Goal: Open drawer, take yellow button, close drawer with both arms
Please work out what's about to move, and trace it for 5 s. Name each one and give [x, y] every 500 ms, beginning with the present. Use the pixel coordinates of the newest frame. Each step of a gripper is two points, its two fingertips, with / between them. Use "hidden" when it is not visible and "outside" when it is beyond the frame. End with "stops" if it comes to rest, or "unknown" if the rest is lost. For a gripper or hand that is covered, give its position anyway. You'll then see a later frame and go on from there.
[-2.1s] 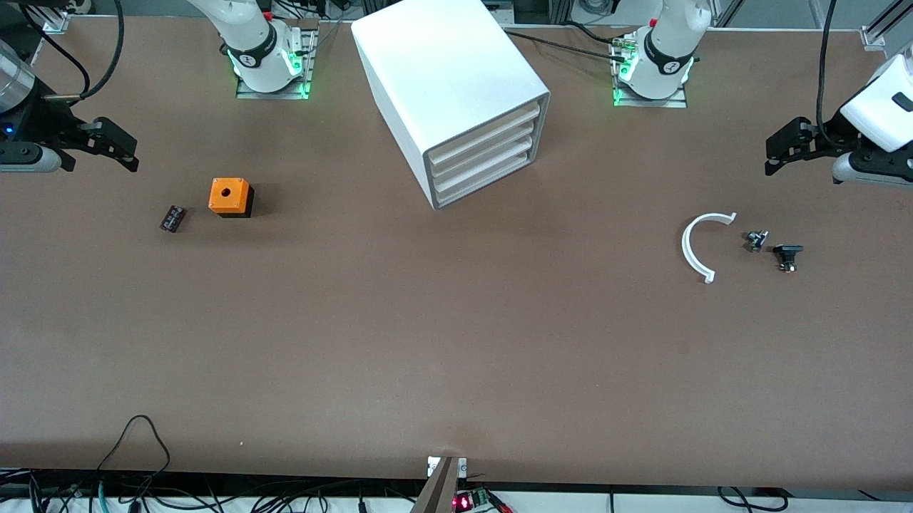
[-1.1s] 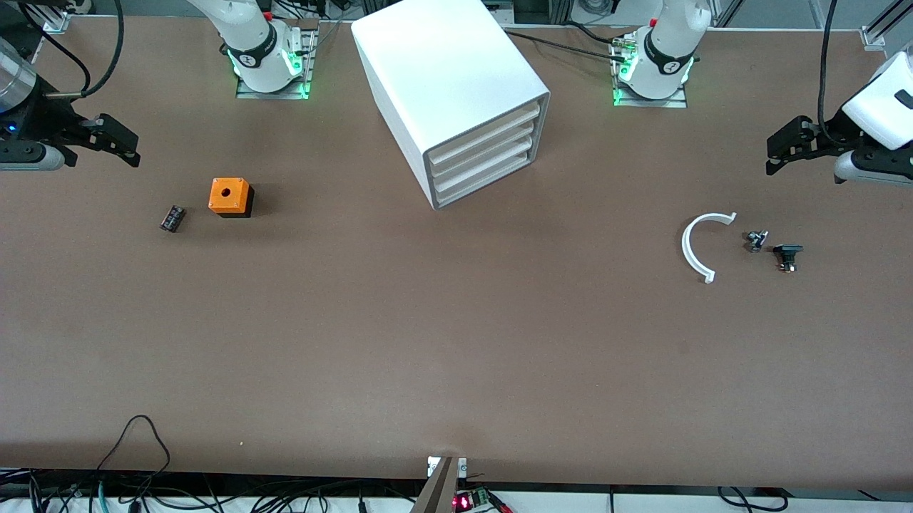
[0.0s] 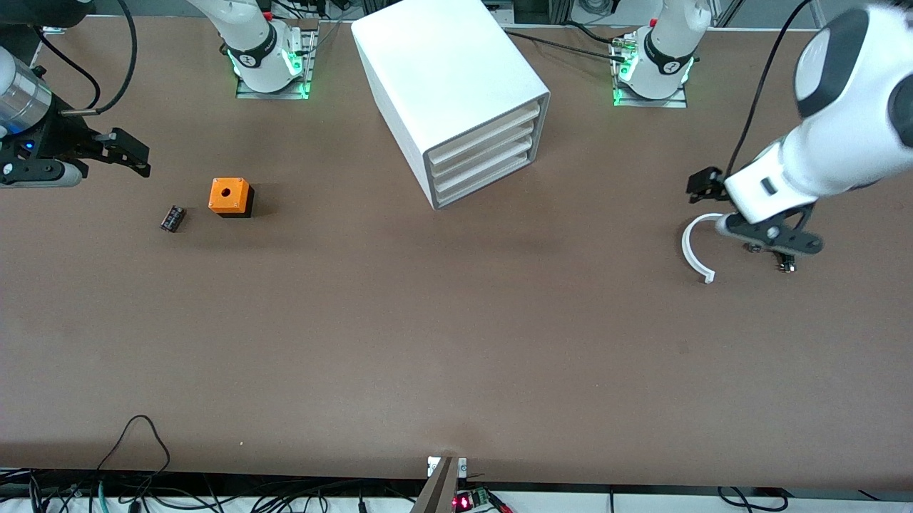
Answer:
white top drawer: [462, 94] [462, 94] [462, 94] [462, 94] [469, 105] [486, 133] [502, 160] [506, 167] stops
robot's left gripper: [693, 197]/[745, 212] [600, 181]/[633, 196] [532, 140]/[554, 154] [503, 124]/[522, 138] [496, 115]/[509, 125] [509, 135]/[513, 138] [546, 194]/[553, 199] [579, 209]/[600, 227] [670, 243]/[697, 260] [772, 207]/[825, 222] [791, 189]/[853, 187]
robot's right gripper: [89, 173]/[145, 172] [99, 179]/[154, 178] [106, 185]/[160, 184] [106, 185]/[160, 184] [112, 186]/[166, 183] [112, 186]/[166, 183] [108, 186]/[163, 184] [137, 202]/[189, 198] [242, 231]/[290, 215] [342, 238]/[379, 204] [455, 206]/[472, 160]

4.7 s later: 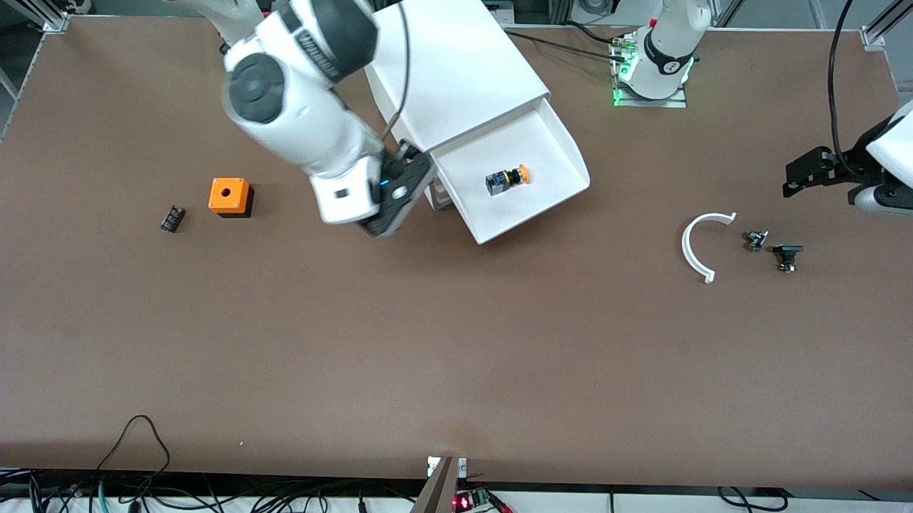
white top drawer: [506, 167] [506, 167] [506, 167] [506, 167] [506, 167] [506, 167] [506, 167] [506, 167] [506, 167] [489, 139] [472, 110]
yellow button with black body: [508, 180] [508, 180] [508, 180] [508, 180] [509, 180] [511, 180] [507, 181] [426, 227] [294, 279] [261, 276] [233, 272]
robot's left gripper: [786, 193]/[846, 199] [793, 189]/[856, 186] [787, 185]/[846, 181] [787, 183]/[846, 179] [787, 183]/[846, 179] [785, 184]/[844, 181] [730, 219]/[784, 215] [589, 260]/[630, 248] [529, 233]/[564, 215] [493, 178]/[530, 166] [478, 155]/[516, 146]
robot's right gripper: [395, 225]/[425, 183] [474, 204]/[484, 158] [496, 200]/[492, 158] [497, 206]/[491, 166] [500, 200]/[495, 172] [502, 193]/[499, 179] [501, 194]/[500, 180] [412, 234]/[423, 219] [290, 276]/[306, 269] [205, 272]/[221, 269] [195, 272]/[209, 269]

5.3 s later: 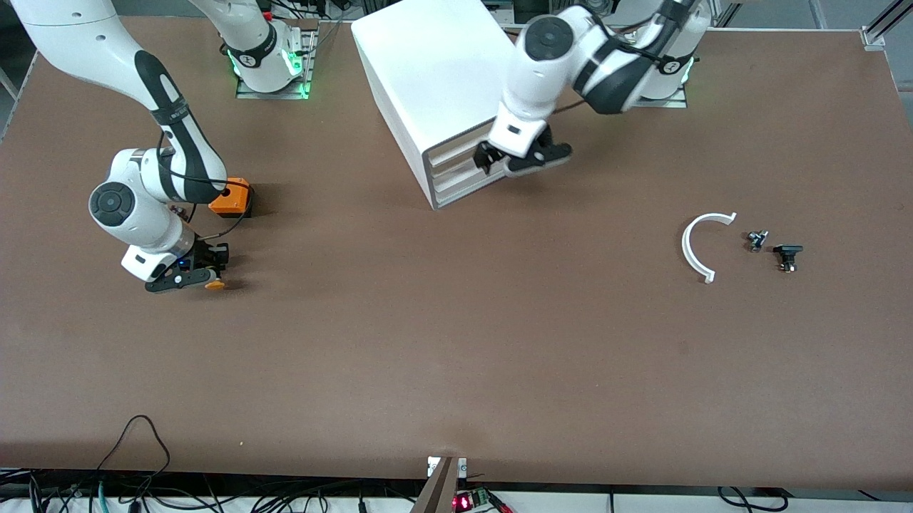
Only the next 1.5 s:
robot's left gripper: [487, 173]/[525, 161] [587, 240]/[624, 224] [708, 217]/[758, 204] [770, 197]/[825, 188]
robot's right gripper: [206, 269]/[220, 266] [182, 266]/[219, 260] [166, 259]/[215, 254] [139, 215]/[198, 216]

